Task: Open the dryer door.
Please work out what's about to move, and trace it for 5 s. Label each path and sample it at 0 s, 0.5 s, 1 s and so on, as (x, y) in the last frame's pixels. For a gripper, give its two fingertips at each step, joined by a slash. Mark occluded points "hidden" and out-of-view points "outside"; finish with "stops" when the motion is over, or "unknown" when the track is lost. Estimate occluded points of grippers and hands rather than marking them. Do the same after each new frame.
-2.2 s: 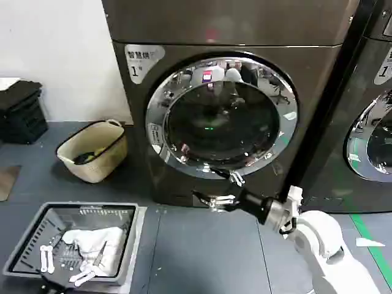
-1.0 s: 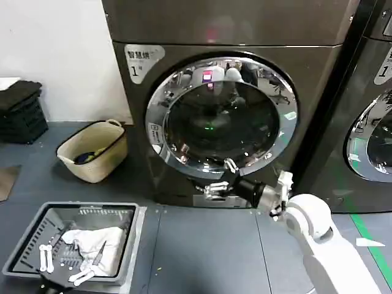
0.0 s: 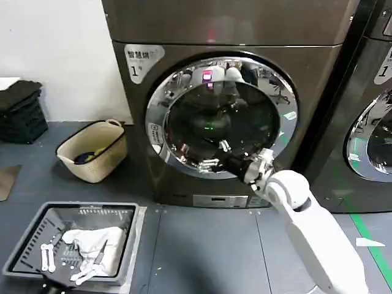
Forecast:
round chrome and glass dryer door: (221, 118) (221, 118) (221, 118) (221, 118) (221, 118) (221, 118) (221, 118) (221, 118) (221, 118) (218, 122) (215, 128)
left gripper: (67, 226)/(107, 240) (69, 224)/(107, 238) (69, 224)/(107, 238) (69, 224)/(107, 238) (69, 225)/(108, 238) (69, 225)/(108, 238) (69, 226)/(108, 239) (69, 226)/(107, 239) (69, 226)/(107, 239) (67, 221)/(104, 236) (62, 213)/(99, 227)
right gripper: (184, 156)/(202, 138) (176, 151)/(194, 134) (170, 149)/(188, 132) (163, 148)/(181, 131) (157, 148)/(175, 132) (151, 149)/(168, 132) (147, 149)/(164, 132) (144, 150)/(161, 132) (140, 151)/(157, 132) (137, 163)/(154, 141) (134, 178)/(154, 152)

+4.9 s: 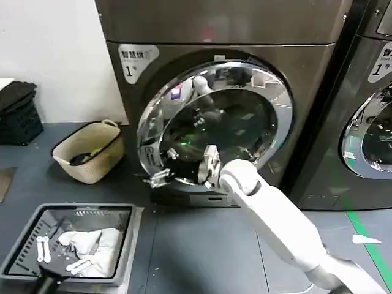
round chrome and glass dryer door: (215, 126) (218, 133) (221, 140) (228, 152) (235, 160) (237, 162) (238, 163) (255, 173) (275, 183) (309, 190) (336, 193)
left gripper: (65, 217)/(102, 232) (59, 192)/(97, 206) (69, 161)/(104, 178) (104, 141)/(131, 163) (141, 138)/(162, 165) (179, 138)/(194, 167) (206, 142)/(214, 173) (228, 141)/(239, 176) (249, 141)/(263, 179) (272, 143)/(285, 182) (292, 146)/(302, 184)
right gripper: (134, 175)/(153, 149) (140, 193)/(160, 164) (149, 216)/(169, 181) (167, 239)/(185, 198) (187, 252)/(202, 208) (215, 242)/(228, 203) (253, 227)/(274, 197) outside outside outside outside

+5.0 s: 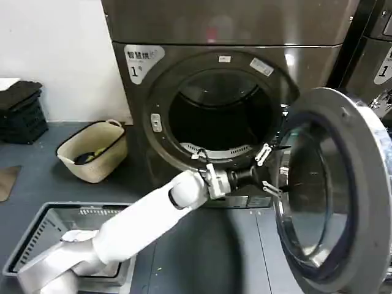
round chrome and glass dryer door: (336, 193) (355, 190) (362, 183) (364, 174) (365, 165) stops
left gripper: (292, 146)/(302, 184) (304, 146)/(312, 181) (310, 147)/(319, 182) (313, 149)/(323, 185) (316, 152)/(326, 187) (249, 164)/(265, 199) (179, 178)/(201, 199) (109, 194)/(137, 196) (77, 215)/(100, 207) (56, 236)/(77, 216) (44, 251)/(66, 225)

